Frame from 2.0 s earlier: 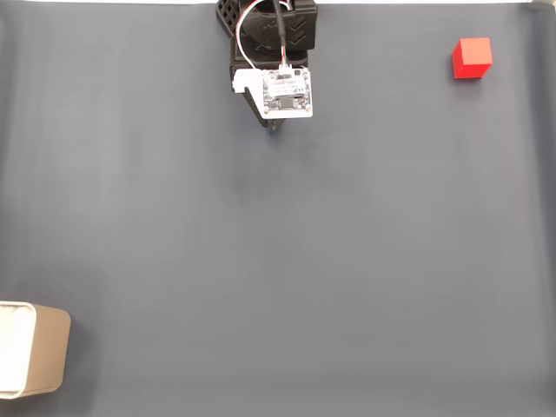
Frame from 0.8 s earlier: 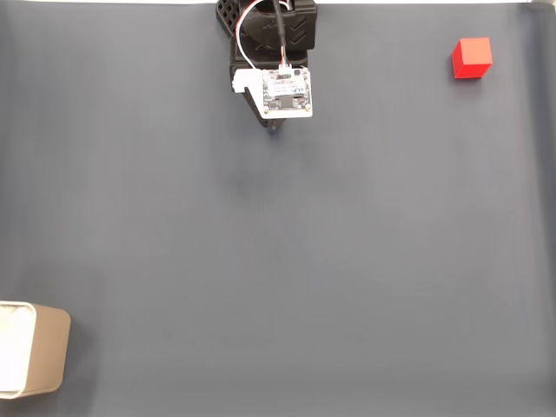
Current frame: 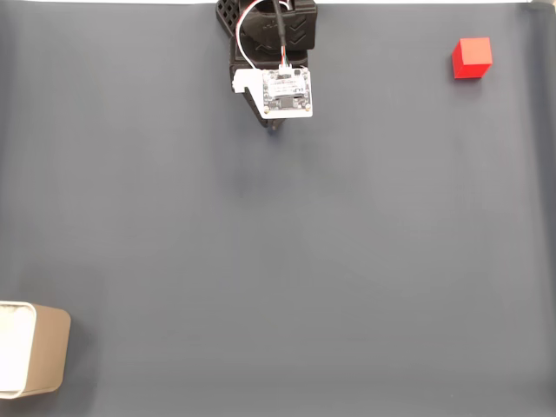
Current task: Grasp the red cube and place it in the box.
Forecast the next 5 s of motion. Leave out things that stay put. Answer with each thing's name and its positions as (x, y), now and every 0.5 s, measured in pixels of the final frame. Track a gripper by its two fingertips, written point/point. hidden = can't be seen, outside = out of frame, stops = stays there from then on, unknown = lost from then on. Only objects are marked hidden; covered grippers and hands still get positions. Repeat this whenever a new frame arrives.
black robot gripper: (266, 126)/(275, 129) (266, 141)/(276, 143) (267, 155)/(278, 157) (268, 168)/(279, 169) (278, 167)/(289, 168) (323, 148)/(333, 146) (369, 129)/(378, 124) (409, 107)/(416, 99) (426, 74)/(430, 64) (442, 41)/(443, 28) (456, 18)/(454, 0)

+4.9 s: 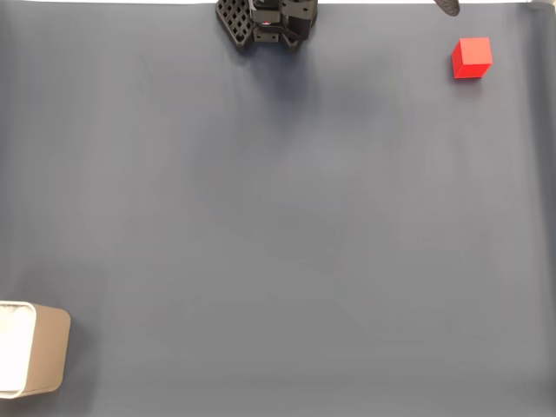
black robot gripper: (455, 15)/(453, 0) (459, 29)/(455, 1) (462, 43)/(457, 2) (463, 57)/(457, 5) (465, 65)/(458, 14) (469, 70)/(461, 21) (473, 71)/(463, 26) (477, 71)/(466, 31) (480, 70)/(469, 37) (480, 67)/(470, 42) (478, 65)/(469, 42)

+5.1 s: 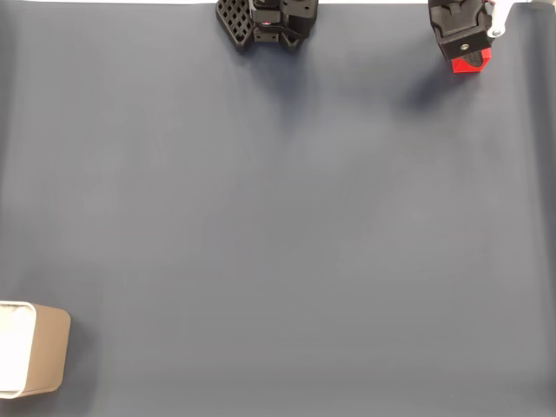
red cube: (471, 53) (471, 53) (471, 53) (470, 54) (482, 79) (495, 105) (456, 162) (382, 240) (217, 274) (58, 281) (10, 317)
black robot gripper: (478, 65)/(469, 42) (478, 65)/(469, 42) (478, 65)/(469, 42) (476, 67)/(468, 43) (485, 93)/(484, 67) (495, 119)/(499, 91) (447, 175)/(469, 150) (361, 252)/(408, 231) (189, 275)/(247, 284) (32, 267)/(85, 303) (5, 305)/(27, 344)

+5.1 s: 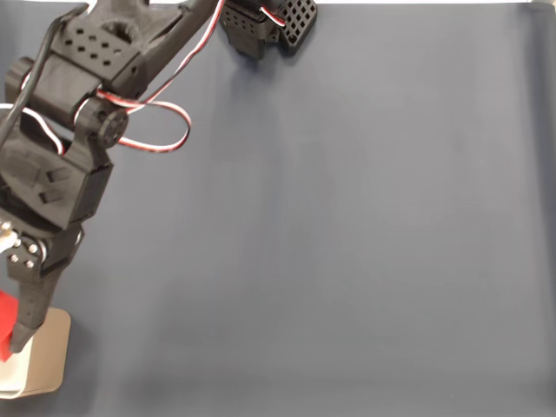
red cube: (0, 324) hidden hidden hidden hidden hidden hidden (11, 339) stops
black robot gripper: (0, 313)/(15, 352) (0, 317)/(0, 359) (0, 323)/(0, 363) (0, 329)/(0, 367) (0, 329)/(0, 367) (0, 329)/(3, 370) (0, 328)/(7, 375) (0, 327)/(12, 381) (44, 318)/(57, 355) (88, 309)/(102, 330) (141, 290)/(155, 297)

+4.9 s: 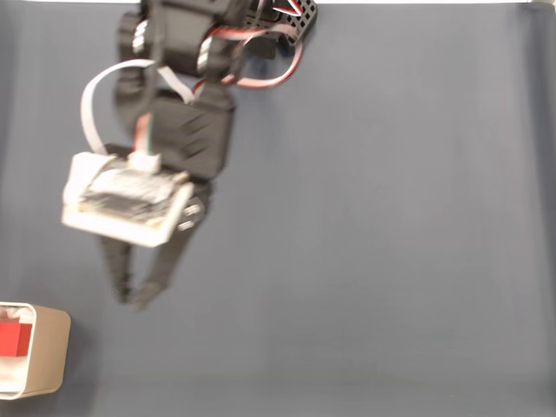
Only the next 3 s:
black robot gripper: (123, 302)/(138, 309) (211, 243)/(225, 246) (271, 184)/(283, 185) (268, 164)/(279, 166) (266, 142)/(276, 145) (266, 128)/(274, 132) (266, 126)/(274, 129)

